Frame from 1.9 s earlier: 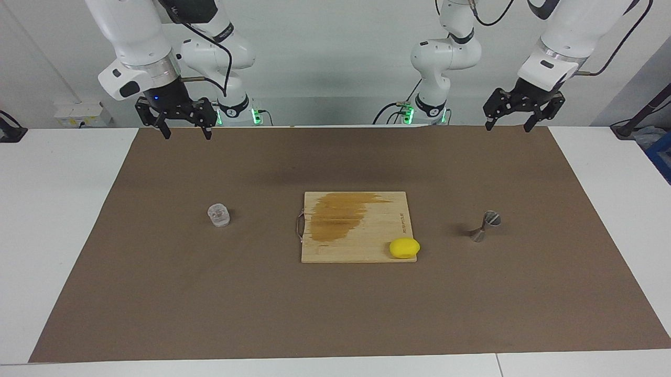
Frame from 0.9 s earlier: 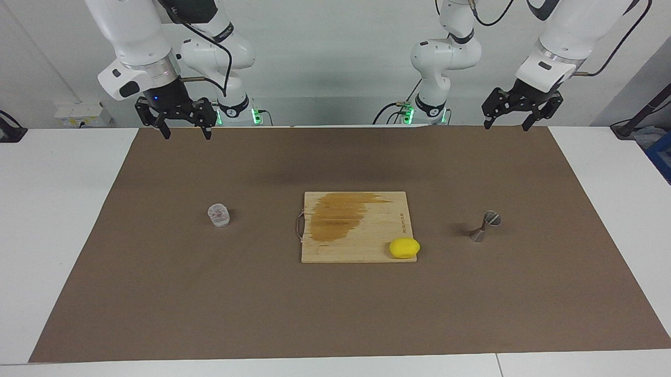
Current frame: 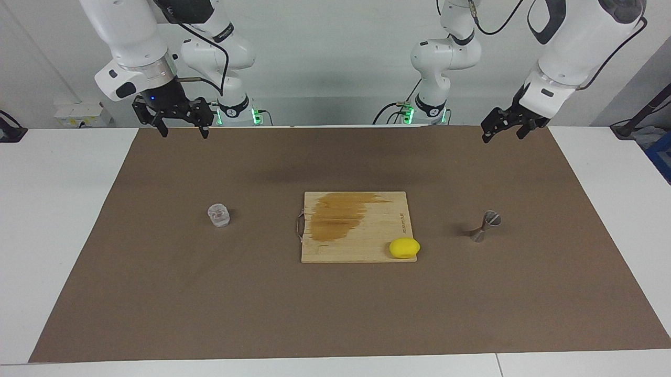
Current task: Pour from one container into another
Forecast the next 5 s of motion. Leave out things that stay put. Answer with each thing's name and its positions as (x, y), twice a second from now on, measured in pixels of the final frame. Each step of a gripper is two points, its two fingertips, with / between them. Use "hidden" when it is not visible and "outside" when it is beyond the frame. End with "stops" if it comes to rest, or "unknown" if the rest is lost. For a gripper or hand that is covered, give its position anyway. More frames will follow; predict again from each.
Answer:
robot's left gripper: (489, 147)/(520, 143) (504, 194)/(525, 181) (522, 218)/(518, 194) (527, 216)/(508, 191) (515, 214)/(492, 192) (511, 218)/(487, 197) (505, 222)/(480, 202) (505, 226)/(479, 206) (503, 227)/(480, 209) (501, 227)/(482, 212) (499, 226)/(484, 215)
robot's right gripper: (169, 133)/(206, 134) (171, 133)/(203, 136) (169, 131)/(201, 142) (174, 130)/(195, 149) (173, 140)/(178, 164) (183, 158)/(183, 184) (193, 182)/(191, 207) (191, 191)/(185, 215) (189, 198)/(183, 222) (190, 211)/(184, 235) (191, 213)/(188, 236)

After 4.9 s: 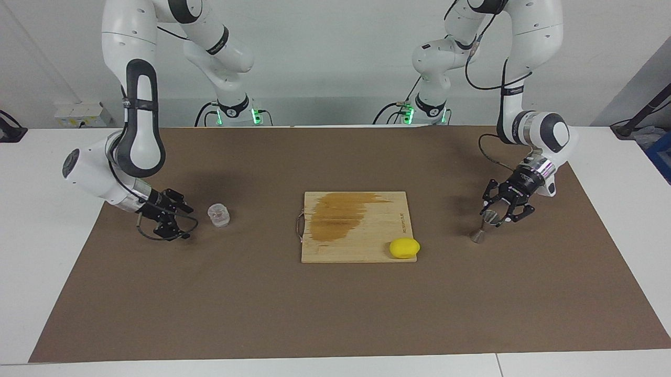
small clear cup: (218, 215) (218, 215) (218, 215) (218, 215) (218, 215) (218, 215) (218, 215) (218, 215) (218, 215) (221, 214) (235, 211)
metal jigger: (484, 226) (486, 226) (480, 222) (408, 211) (353, 208) (332, 211) stops
robot's left gripper: (499, 226)/(484, 215) (504, 226)/(489, 214) (481, 216)/(467, 202) (406, 206)/(396, 190) (352, 205)/(341, 191) (339, 212)/(328, 199) (337, 214)/(327, 201) (335, 215)/(325, 203) (336, 216)/(325, 202) (346, 219)/(326, 197) (333, 204)/(312, 183)
robot's right gripper: (191, 213)/(187, 236) (193, 213)/(190, 236) (199, 212)/(197, 236) (203, 211)/(201, 235) (214, 212)/(212, 236) (220, 212)/(217, 235) (223, 210)/(220, 234) (225, 210)/(220, 234) (226, 211)/(221, 233) (226, 216)/(224, 229) (241, 210)/(238, 224)

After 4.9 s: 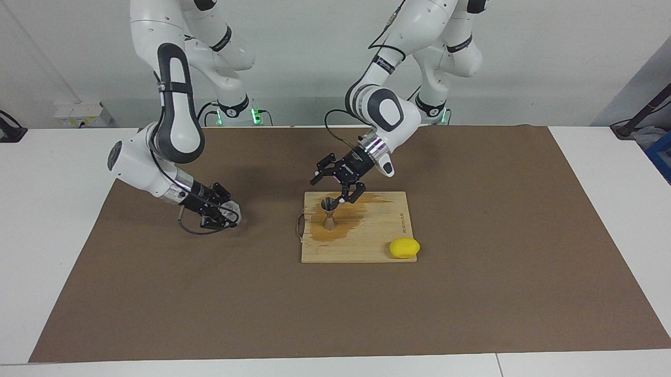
small clear cup: (231, 213) (247, 208) (264, 204) (295, 201) (307, 203) (309, 205) stops
robot's left gripper: (333, 209)/(314, 188) (347, 198)/(324, 178) (378, 209)/(356, 190) (391, 203)/(385, 187) (419, 202)/(429, 188) (473, 200)/(488, 189) (491, 191)/(517, 189) (512, 161)/(545, 163) (511, 136)/(546, 139) (512, 134)/(546, 135) (493, 134)/(527, 134)
robot's right gripper: (236, 212)/(234, 226) (254, 205)/(252, 220) (276, 203)/(275, 218) (297, 203)/(296, 218) (308, 206)/(308, 220) (308, 205)/(310, 219) (308, 205)/(311, 218) (309, 205)/(313, 218) (306, 207)/(311, 219) stops

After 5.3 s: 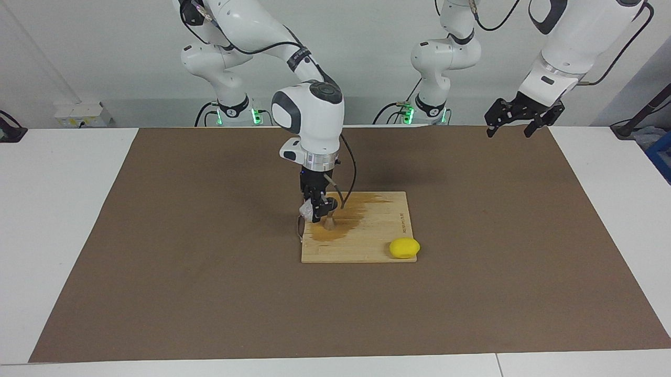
small clear cup: (310, 209) (311, 209) (311, 209) (312, 209) (309, 206) (289, 207) (249, 212) (224, 215) (216, 220) stops
robot's right gripper: (309, 209)/(316, 221) (310, 210)/(317, 221) (310, 211)/(317, 222) (313, 208)/(319, 220) (308, 206)/(311, 219) (284, 207)/(286, 222) (253, 212)/(251, 227) (231, 216)/(227, 230) (224, 219)/(219, 233) (221, 217)/(214, 237) (219, 214)/(209, 239)

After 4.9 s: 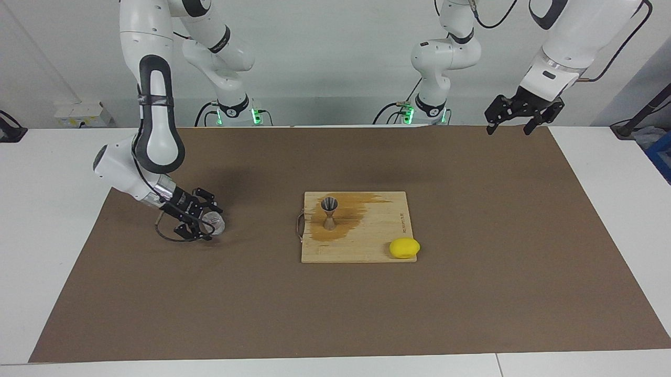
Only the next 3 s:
robot's right gripper: (219, 214)/(210, 239) (215, 211)/(204, 236) (208, 200)/(204, 224) (217, 181)/(233, 197) (187, 170)/(218, 176) (156, 145)/(192, 152) (149, 139)/(185, 146)

